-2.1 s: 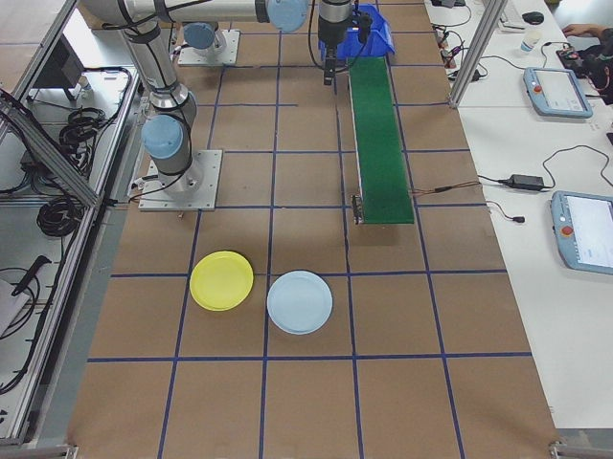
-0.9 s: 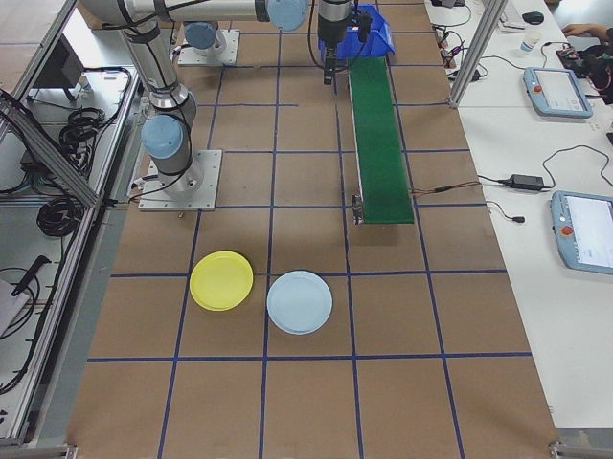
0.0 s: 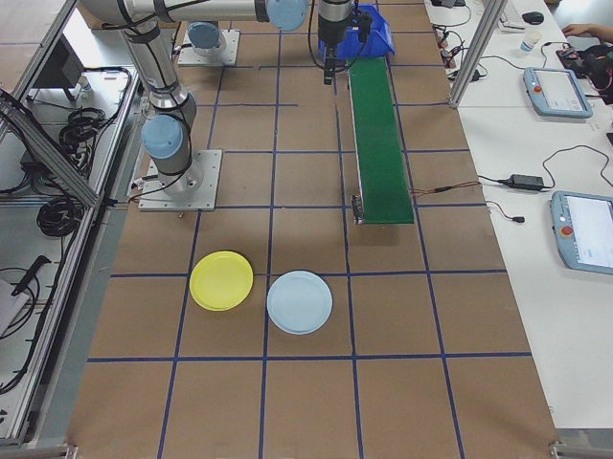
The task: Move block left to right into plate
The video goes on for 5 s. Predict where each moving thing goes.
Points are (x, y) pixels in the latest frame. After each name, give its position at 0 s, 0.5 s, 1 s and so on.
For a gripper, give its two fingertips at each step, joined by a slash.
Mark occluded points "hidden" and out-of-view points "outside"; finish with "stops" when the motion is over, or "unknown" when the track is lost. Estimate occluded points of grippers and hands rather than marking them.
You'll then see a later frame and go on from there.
robot's left gripper: (349, 4)/(345, 16) (346, 17)/(343, 28) (340, 23)/(339, 34) (339, 26)/(340, 36) (338, 34)/(338, 37) (341, 21)/(342, 23) outside (356, 10)/(356, 13) (365, 37)/(365, 47) (366, 40)/(365, 51) (370, 16)/(367, 28)
robot's right gripper: (329, 63)/(328, 83) (330, 63)/(329, 83) (330, 63)/(329, 84) (330, 63)/(329, 84) (330, 63)/(329, 84) (330, 64)/(329, 84) (330, 64)/(329, 85) (330, 64)/(329, 84) (330, 65)/(329, 85) (334, 66)/(332, 86) (341, 78)/(338, 100)

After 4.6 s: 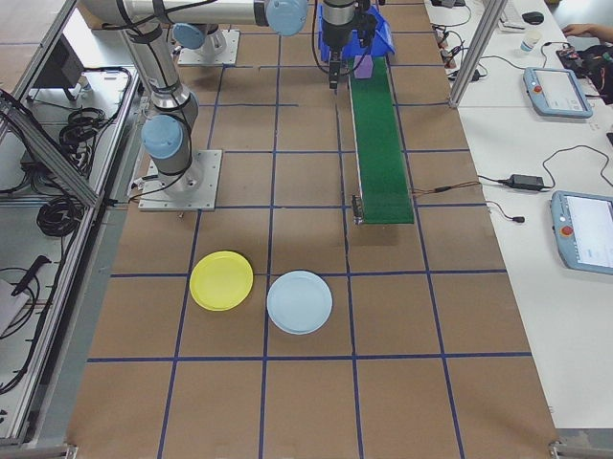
purple cube: (363, 67) (364, 73) (365, 78) (366, 83) (367, 88) (367, 93) (368, 99) (369, 106) (370, 113) (371, 120) (372, 124)
yellow cube: hidden hidden hidden (362, 32) (362, 32) (362, 32) (362, 32) (362, 31) (364, 25) stops
robot's left gripper: (366, 38)/(366, 49) (370, 11)/(367, 23) (368, 4)/(365, 16) (367, 7)/(360, 18) (367, 15)/(360, 26) (367, 21)/(360, 31) (368, 24)/(360, 32) (364, 32)/(360, 36) (367, 24)/(363, 28) outside/(366, 5) (368, 21)/(366, 25)
robot's right gripper: (335, 66)/(334, 87) (342, 81)/(338, 103) (348, 109)/(347, 136) (363, 156)/(367, 184) (380, 168)/(381, 196) (391, 164)/(391, 192) (393, 162)/(394, 190) (391, 162)/(392, 190) (392, 152)/(394, 180) (393, 142)/(392, 169) (392, 137)/(391, 164)

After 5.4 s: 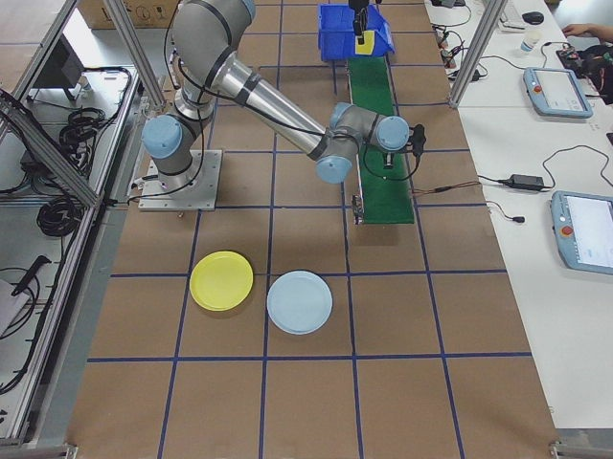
purple cube: hidden hidden (375, 147) (375, 155) (366, 186) (356, 221) (340, 252) (320, 278) (306, 297) stops
yellow cube: (365, 42) (363, 55) (362, 66) (363, 71) (363, 76) (364, 80) (364, 86) (365, 91) (366, 96) hidden hidden
robot's left gripper: (366, 42)/(363, 49) (367, 41)/(362, 53) (366, 24)/(361, 36) outside/(332, 0) outside outside outside outside outside stops
robot's right gripper: (389, 132)/(388, 159) (388, 128)/(387, 154) (385, 129)/(386, 155) (381, 150)/(383, 161) (383, 164)/(386, 172) (369, 212)/(373, 221) (322, 262)/(327, 283) (306, 272)/(309, 302) (319, 251)/(321, 281) (366, 185)/(366, 212) (391, 138)/(385, 164)

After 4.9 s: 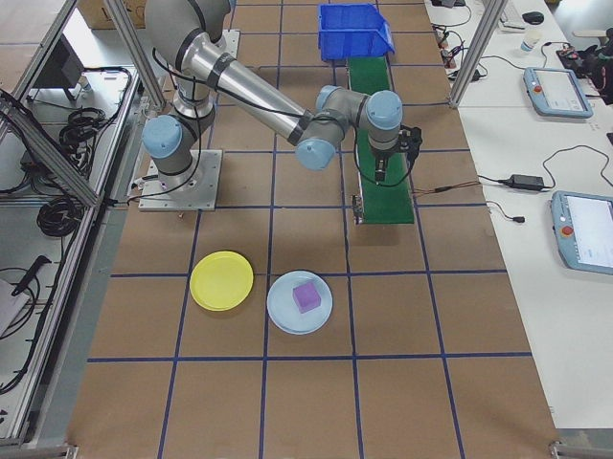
yellow cube: hidden (369, 119) (369, 122) (370, 128) (371, 134) (372, 140) (373, 147) (374, 154) (375, 164) (355, 182) (326, 203)
robot's right gripper: (386, 149)/(382, 176) (397, 122)/(387, 148) (398, 121)/(388, 146) (397, 123)/(387, 148) (397, 124)/(387, 149) (396, 124)/(386, 149) (394, 127)/(384, 151) (387, 139)/(379, 163) (377, 162)/(376, 167) (363, 179)/(362, 185) (311, 213)/(310, 219)

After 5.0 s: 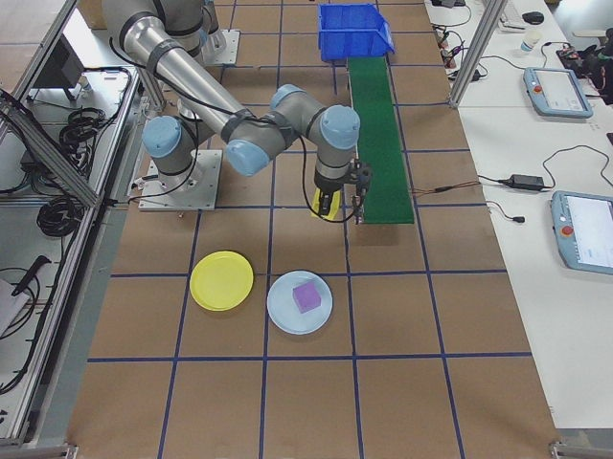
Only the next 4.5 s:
yellow cube: (326, 203) (262, 250) (239, 262) (223, 269) stops
robot's left gripper: outside/(313, 1) outside/(313, 1) outside/(313, 1) outside/(313, 1) outside/(313, 1) outside/(313, 1) outside/(312, 3) outside/(310, 6) outside outside
robot's right gripper: (311, 213)/(310, 219) (261, 247)/(258, 255) (239, 257)/(233, 269) (226, 258)/(212, 286) (224, 259)/(209, 287) (260, 241)/(250, 270) (307, 182)/(299, 207) (333, 121)/(327, 144) (340, 89)/(337, 111) (341, 71)/(340, 92)

